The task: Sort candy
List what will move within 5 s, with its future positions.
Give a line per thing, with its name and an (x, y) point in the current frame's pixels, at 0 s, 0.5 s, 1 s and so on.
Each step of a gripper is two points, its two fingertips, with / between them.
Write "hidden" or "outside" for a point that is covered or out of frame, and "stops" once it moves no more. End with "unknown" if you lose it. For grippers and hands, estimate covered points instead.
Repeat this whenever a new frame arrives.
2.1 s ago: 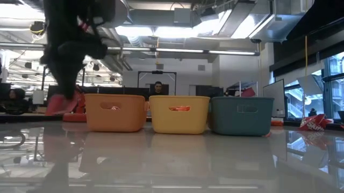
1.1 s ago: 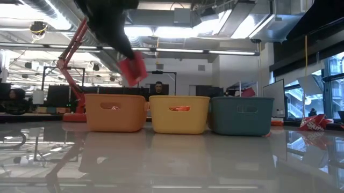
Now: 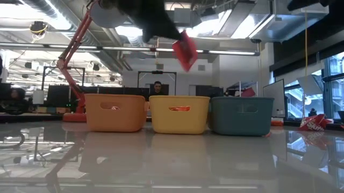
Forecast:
red candy pouch: (185, 51) (227, 60) (233, 98) hidden hidden hidden hidden hidden hidden hidden hidden
robot's left gripper: (182, 37)/(182, 37) (226, 47)/(226, 47) (233, 87)/(233, 87) (229, 97)/(238, 95) (206, 56)/(215, 49) (148, 77)/(150, 79) (138, 59)/(138, 59) (125, 58)/(125, 58) (106, 66)/(106, 66) (92, 62)/(92, 62) (87, 70)/(87, 70)
robot's right gripper: (289, 9)/(289, 9) (286, 6)/(286, 6) (286, 9)/(286, 9) (288, 12)/(288, 12) (292, 15)/(292, 15) (296, 32)/(296, 32) (292, 54)/(292, 54) (275, 63)/(277, 63) (257, 91)/(266, 91) (254, 111)/(264, 110) (258, 121)/(266, 120)

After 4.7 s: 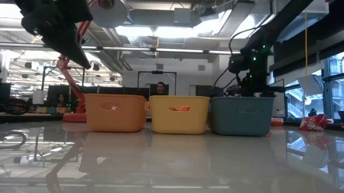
orange candy packet: (259, 132) (261, 131) (262, 131) (262, 131) (262, 131) hidden hidden (228, 87) (189, 74) (177, 97) hidden
robot's right gripper: (252, 115)/(262, 114) (260, 121)/(266, 120) (263, 118)/(263, 118) (255, 95)/(255, 95) (259, 114)/(267, 114) (257, 124)/(265, 123) (257, 117)/(258, 117) (224, 78)/(224, 78) (188, 78)/(188, 78) (177, 92)/(179, 94) (179, 80)/(182, 86)

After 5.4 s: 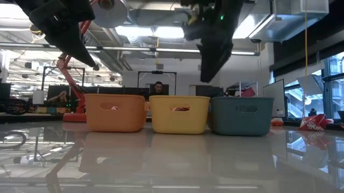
orange candy packet: hidden hidden hidden hidden (185, 98) (175, 81) (174, 89) (180, 110) stops
robot's right gripper: (203, 81)/(207, 82) (185, 89)/(189, 90) (186, 112)/(187, 109) (184, 120)/(185, 117) (185, 103)/(185, 103) (184, 70)/(184, 70) (177, 93)/(177, 93) (185, 108)/(187, 106) (184, 73)/(188, 73) (188, 93)/(190, 93) (177, 107)/(180, 107)

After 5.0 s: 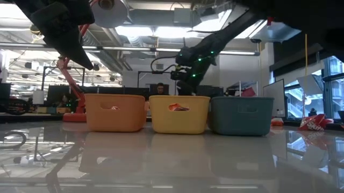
orange candy packet: hidden hidden hidden hidden hidden hidden hidden hidden (178, 80) (180, 107) (180, 108)
robot's right gripper: (176, 107)/(179, 107) (176, 113)/(178, 112) (175, 113)/(175, 113) (176, 94)/(176, 94) (171, 100)/(172, 99) (169, 120)/(172, 117) (170, 119)/(171, 118) (171, 86)/(171, 86) (185, 84)/(185, 84) (181, 93)/(182, 95) (219, 60)/(221, 63)

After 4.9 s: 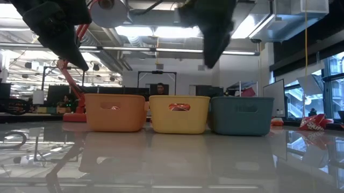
red Skittles packet: (314, 123) (314, 123) (314, 123) (314, 123) (308, 122) (280, 99) (217, 49) (149, 55) (123, 80) (116, 94) (111, 106)
robot's right gripper: (206, 67)/(209, 69) (273, 86)/(275, 87) (316, 106)/(323, 102) (316, 125)/(329, 119) (316, 131)/(321, 129) (300, 112)/(300, 112) (223, 55)/(223, 55) (149, 66)/(149, 66) (130, 93)/(130, 93) (130, 106)/(131, 106) (128, 94)/(136, 96)

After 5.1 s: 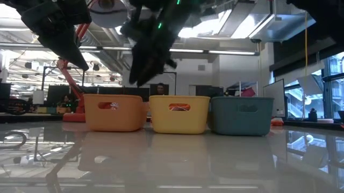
robot's left gripper: (87, 69)/(87, 69) (86, 70)/(86, 70) (116, 56)/(116, 55) (151, 51)/(151, 51) (178, 79)/(181, 78) (169, 91)/(176, 88) (159, 105)/(166, 102) (161, 119)/(169, 116) (163, 121)/(169, 119) (170, 116)/(170, 116) (158, 78)/(158, 78)
robot's right gripper: (131, 83)/(138, 85) (161, 61)/(162, 62) (208, 56)/(208, 57) (246, 52)/(246, 52) (263, 44)/(262, 45) (270, 41)/(270, 42) (267, 43)/(267, 44) (267, 45)/(267, 45) stops

